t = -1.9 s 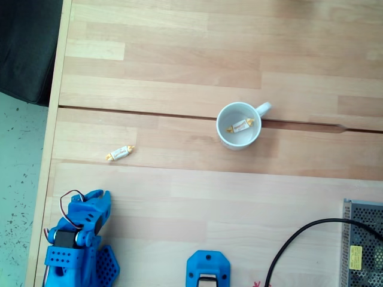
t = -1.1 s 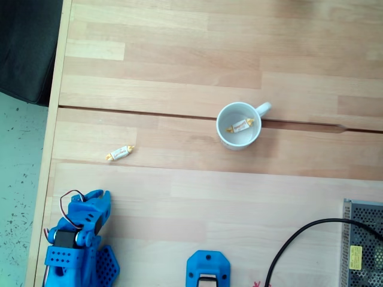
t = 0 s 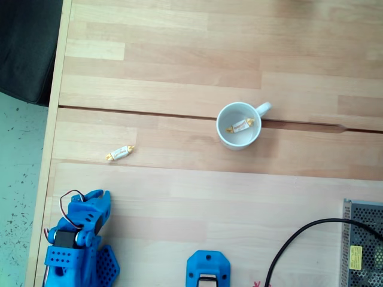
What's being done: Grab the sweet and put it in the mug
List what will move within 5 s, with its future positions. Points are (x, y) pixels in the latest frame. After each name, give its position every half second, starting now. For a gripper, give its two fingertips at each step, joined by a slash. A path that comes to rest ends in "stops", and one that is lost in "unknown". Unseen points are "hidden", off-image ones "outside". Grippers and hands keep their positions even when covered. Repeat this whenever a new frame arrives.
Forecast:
gripper: (107, 194)/(105, 193) (107, 194)/(105, 193) (104, 187)/(101, 186) (105, 163)/(103, 162) (119, 152)/(117, 151) (120, 156)/(118, 155) (121, 156)/(113, 154) (122, 153)/(103, 147) (133, 156)/(114, 150) (136, 158)/(118, 151) (133, 157)/(115, 150)

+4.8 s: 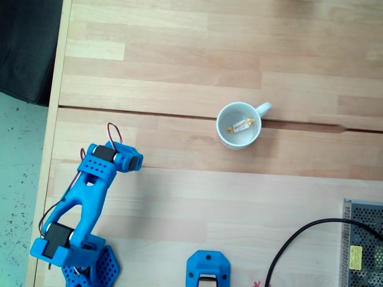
white and gold wrapped sweet: hidden hidden hidden (124, 154) (124, 154) (126, 153) (140, 139) (187, 136) (240, 137) (232, 123) (231, 123)
gripper: (136, 158)/(118, 151) (131, 157)/(113, 150) (134, 154)/(116, 147) (133, 157)/(116, 149) (133, 156)/(126, 153) (133, 157)/(129, 155) (131, 127)/(127, 124) (209, 141)/(205, 136) (255, 137)/(253, 133) (242, 118)/(239, 113) (246, 122)/(241, 115)

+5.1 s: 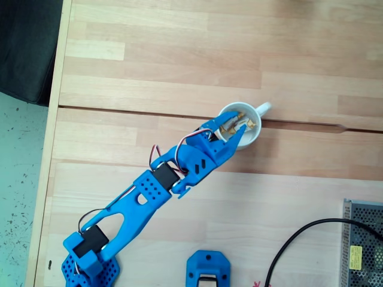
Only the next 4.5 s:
gripper: (246, 122)/(241, 115) (219, 127)/(212, 118) (135, 153)/(126, 147) (108, 164)/(98, 160) (100, 163)/(97, 162) stops

